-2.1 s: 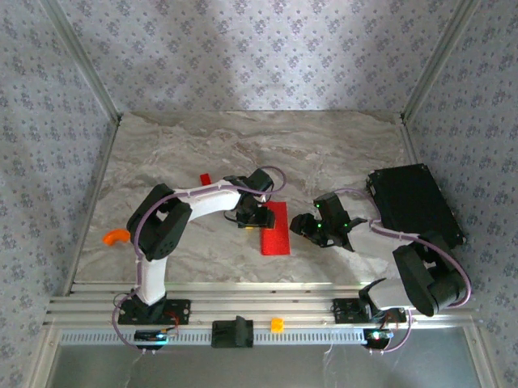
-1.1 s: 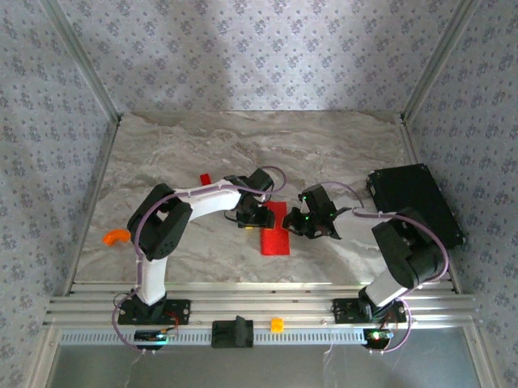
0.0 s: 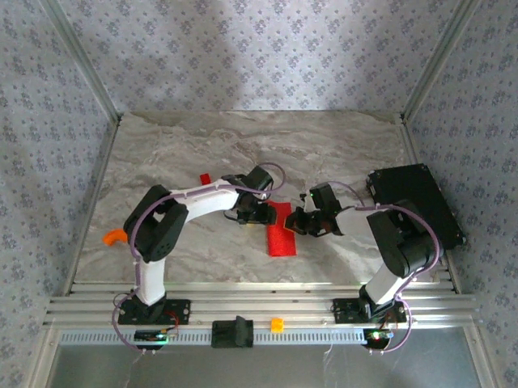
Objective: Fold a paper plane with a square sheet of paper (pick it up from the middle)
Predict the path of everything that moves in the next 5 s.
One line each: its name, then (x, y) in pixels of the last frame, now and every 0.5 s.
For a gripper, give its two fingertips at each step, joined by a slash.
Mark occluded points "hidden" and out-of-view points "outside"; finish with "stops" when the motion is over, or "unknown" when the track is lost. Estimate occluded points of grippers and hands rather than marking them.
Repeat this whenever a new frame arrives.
robot's left gripper: (254, 222)/(270, 222) (261, 206)/(263, 205) (275, 211)/(275, 211) (276, 219)/(276, 219) (268, 226)/(268, 226) (268, 213)/(268, 213) (264, 214)/(265, 214) (269, 212)/(269, 212) (262, 208)/(263, 208) (258, 198)/(258, 198) (267, 201)/(267, 201)

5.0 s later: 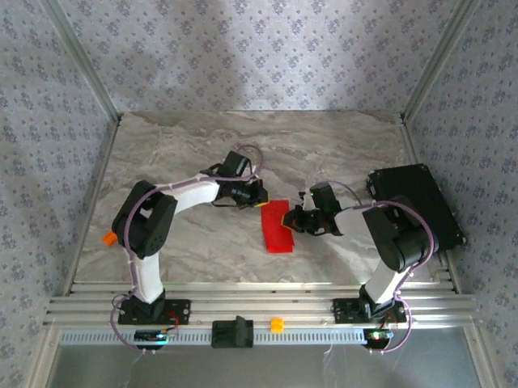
robot's left gripper: (267, 202)/(268, 202) (269, 223)/(270, 223) (259, 226)/(259, 226) (272, 228)/(272, 228) (259, 236)/(260, 236) (272, 235)/(272, 234) (263, 244)/(263, 244) (268, 239)/(268, 239) (264, 248)/(264, 248) (259, 247)/(259, 247) (267, 248)/(267, 248)

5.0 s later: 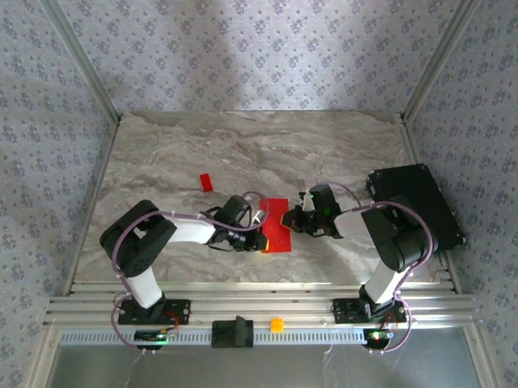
robot's left gripper: (267, 248)/(267, 248) (263, 252)/(264, 252) (253, 245)/(253, 245) (247, 233)/(247, 233) (257, 218)/(257, 218) (265, 203)/(265, 203) (271, 202)/(271, 202) (268, 211)/(269, 211) (269, 209)/(269, 209) (270, 209)/(270, 209) (266, 214)/(266, 214)
robot's right gripper: (283, 223)/(283, 223) (282, 223)/(283, 223) (281, 222)/(281, 223) (284, 228)/(286, 229) (298, 236)/(305, 239) (297, 233)/(305, 238) (294, 236)/(300, 240) (290, 238)/(297, 242) (288, 236)/(298, 241) (287, 237)/(297, 243) (282, 245)/(293, 251)

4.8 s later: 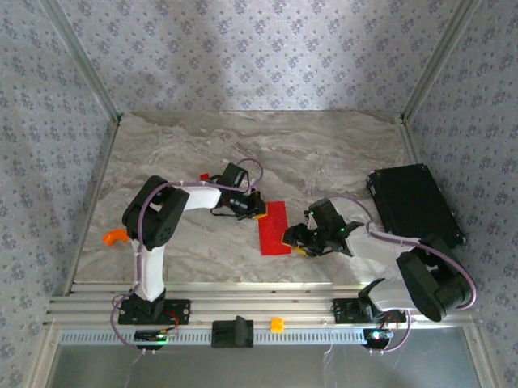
robot's left gripper: (266, 214)/(266, 214) (266, 214)/(266, 213) (266, 214)/(266, 213) (266, 213)/(266, 213) (266, 214)/(266, 213) (266, 214)/(266, 213) (266, 213)/(266, 213) (262, 198)/(273, 195) (254, 213)/(266, 214) (256, 211)/(267, 212) (270, 225)/(284, 235)
robot's right gripper: (283, 242)/(294, 248) (280, 241)/(287, 246) (282, 238)/(291, 245) (285, 245)/(295, 251) (281, 240)/(289, 245) (282, 229)/(286, 233) (282, 229)/(283, 230) (285, 222)/(285, 223) stops

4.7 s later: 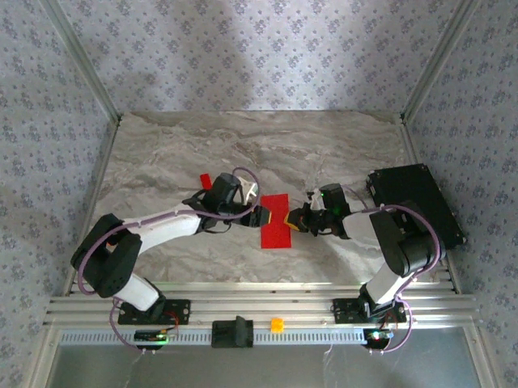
robot's left gripper: (258, 215)/(269, 217) (274, 233)/(288, 249) (276, 232)/(289, 252) (275, 231)/(283, 242) (277, 235)/(278, 235) (275, 224)/(276, 224) (282, 227)/(282, 227) (278, 224)/(278, 224) (278, 225)/(278, 225) (280, 223)/(280, 223) (275, 223)/(275, 223)
robot's right gripper: (285, 221)/(285, 221) (285, 221)/(285, 221) (285, 221)/(285, 221) (285, 221)/(285, 222) (290, 216)/(295, 221) (309, 217)/(317, 223) (304, 225)/(305, 227) (287, 238)/(287, 238) (290, 238)/(290, 238) (287, 229)/(287, 230) (287, 232)/(288, 232)

